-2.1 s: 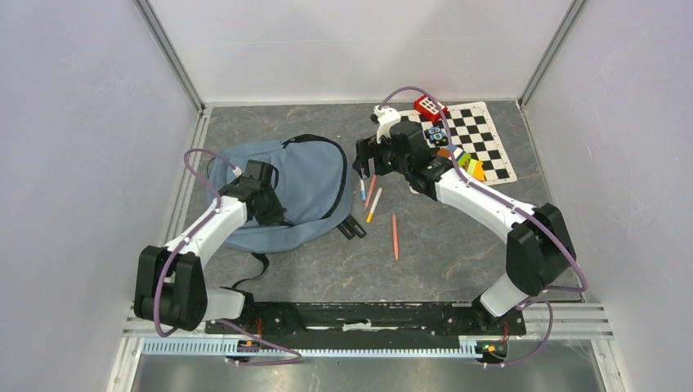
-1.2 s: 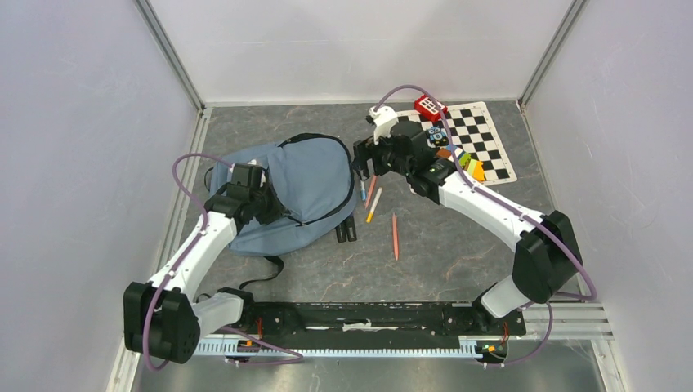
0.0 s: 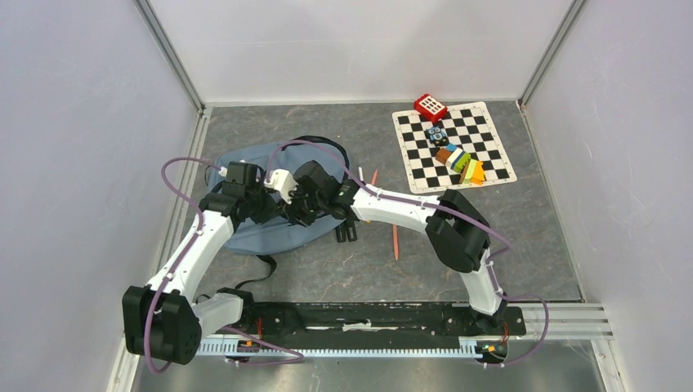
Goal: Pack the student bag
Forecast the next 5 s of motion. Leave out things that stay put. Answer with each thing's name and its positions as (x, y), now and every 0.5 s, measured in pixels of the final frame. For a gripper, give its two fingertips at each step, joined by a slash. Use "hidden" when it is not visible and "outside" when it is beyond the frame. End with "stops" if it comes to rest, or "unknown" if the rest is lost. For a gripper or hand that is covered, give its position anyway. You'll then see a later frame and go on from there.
robot's left gripper: (283, 211)/(283, 211) (282, 210)/(282, 210) (283, 209)/(283, 209) (287, 209)/(287, 209) (287, 207)/(287, 207) (287, 207)/(287, 207) (287, 207)/(287, 207) (276, 207)/(289, 196) (285, 196)/(287, 195) (275, 190)/(275, 190) (258, 197)/(282, 185)
robot's right gripper: (291, 219)/(293, 214) (289, 220)/(292, 215) (287, 222)/(292, 214) (286, 198)/(291, 192) (295, 215)/(298, 209) (291, 222)/(294, 217) (291, 219)/(291, 219) (295, 220)/(295, 220) (295, 219)/(295, 219) (318, 195)/(318, 195) (329, 183)/(329, 183)

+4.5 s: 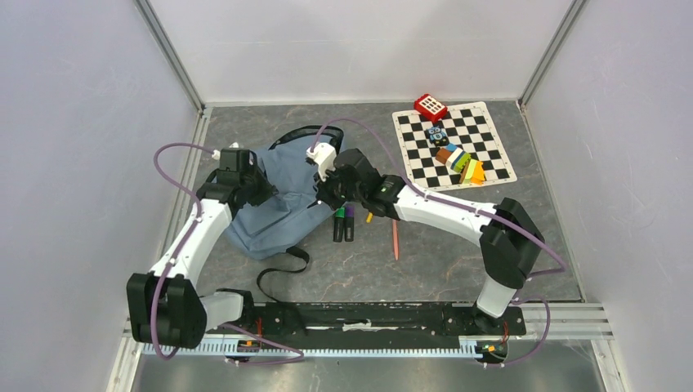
blue backpack: (276, 193) (275, 192) (275, 192) (275, 192) (276, 192) (278, 192) (278, 195) (277, 202) (279, 206) (278, 210) (280, 213)
robot's left gripper: (275, 190)/(275, 190) (258, 196)/(282, 185) (304, 201)/(329, 207) (317, 204)/(319, 205) (306, 200)/(306, 200) (294, 210)/(294, 210) (302, 188)/(327, 188) (334, 182)/(338, 182) (330, 197)/(330, 197) (322, 212)/(322, 212) (312, 222)/(326, 225)
robot's right gripper: (319, 194)/(319, 194) (329, 184)/(329, 184) (323, 185)/(323, 185) (323, 185)/(323, 185) (327, 163)/(327, 163) (340, 141)/(340, 141) (335, 156)/(335, 156) (335, 165)/(335, 165) (336, 161)/(336, 161) (333, 154)/(333, 154) (339, 148)/(339, 148)

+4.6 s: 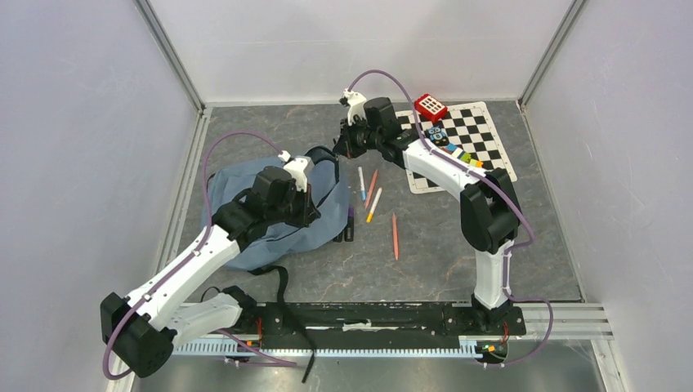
blue backpack: (278, 210) (281, 214) (284, 217) (284, 217) (280, 222) (276, 226) (276, 227) (279, 222) (288, 214) (297, 207) (297, 207)
robot's left gripper: (320, 215)/(320, 215) (316, 210)/(337, 211) (338, 189)/(347, 187) (343, 192)/(343, 192) (336, 216)/(336, 216) (330, 234)/(330, 234) (329, 235)/(329, 235) (340, 202)/(340, 202) (342, 148)/(346, 147) (300, 140)/(327, 134) (248, 180)/(276, 171)
robot's right gripper: (336, 148)/(336, 148) (343, 155)/(343, 155) (341, 163)/(341, 163) (342, 164)/(342, 164) (331, 167)/(331, 167) (320, 176)/(320, 176) (307, 182)/(307, 182) (315, 154)/(329, 143) (368, 118)/(393, 107) (369, 157)/(392, 147) (306, 189)/(325, 172)

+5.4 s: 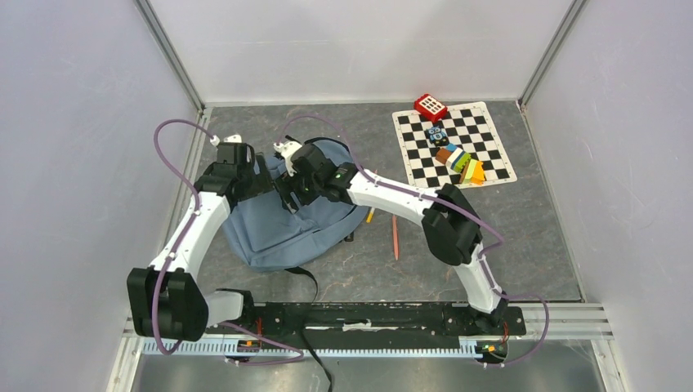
robot's left gripper: (239, 194)/(268, 185) (241, 192)/(270, 186) (275, 183)/(289, 183) (287, 187)/(294, 188) (299, 194)/(299, 194) (311, 222)/(311, 222) (315, 238)/(315, 238) (291, 199)/(319, 193) (285, 209)/(307, 203) (288, 205)/(298, 203) (277, 194)/(277, 194)
robot's right gripper: (285, 204)/(304, 189) (292, 193)/(292, 193) (302, 190)/(302, 190) (305, 191)/(305, 191) (306, 192)/(306, 192) (305, 191)/(305, 191) (305, 193)/(305, 193) (310, 192)/(310, 192) (313, 191)/(313, 191) stops

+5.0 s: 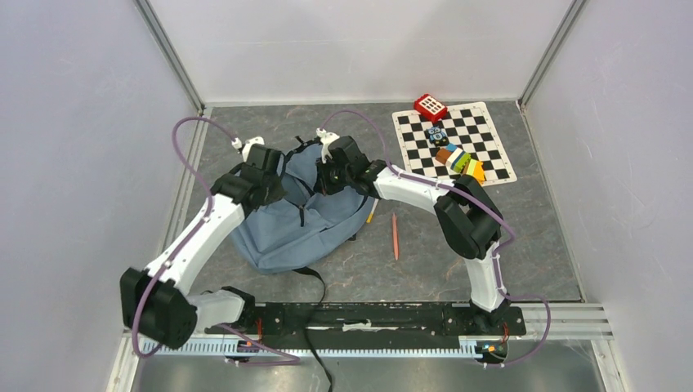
orange pen: (395, 237) (395, 237) (395, 237) (395, 237) (397, 237) (384, 220) (350, 181) (312, 173) (293, 182) (291, 191) (288, 198)
robot's right gripper: (316, 188)/(316, 188) (312, 180)/(319, 176) (367, 180)/(384, 171) (389, 223)/(398, 218) (392, 233)/(399, 230) (397, 229)/(398, 228) (369, 178)/(370, 178) (302, 177)/(303, 177) (286, 165)/(287, 165) (288, 198)/(289, 198) (283, 201)/(284, 201)

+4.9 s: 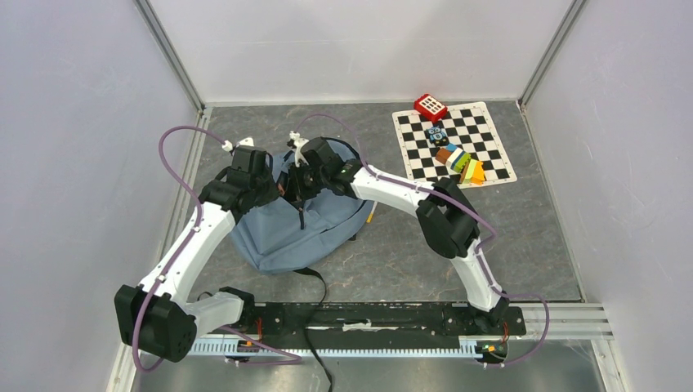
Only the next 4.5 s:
white marker with yellow cap: (374, 205) (374, 205) (374, 205) (374, 205) (374, 205) (374, 205) (378, 205) (380, 199) (368, 186) (356, 173)
robot's right gripper: (285, 200)/(286, 200) (278, 206)/(284, 204) (288, 195)/(301, 188) (368, 162)/(386, 160) (376, 187)/(393, 187) (376, 194)/(388, 193) (377, 194)/(382, 193) (379, 194)/(383, 193) (382, 193)/(382, 193) (380, 155)/(380, 155)

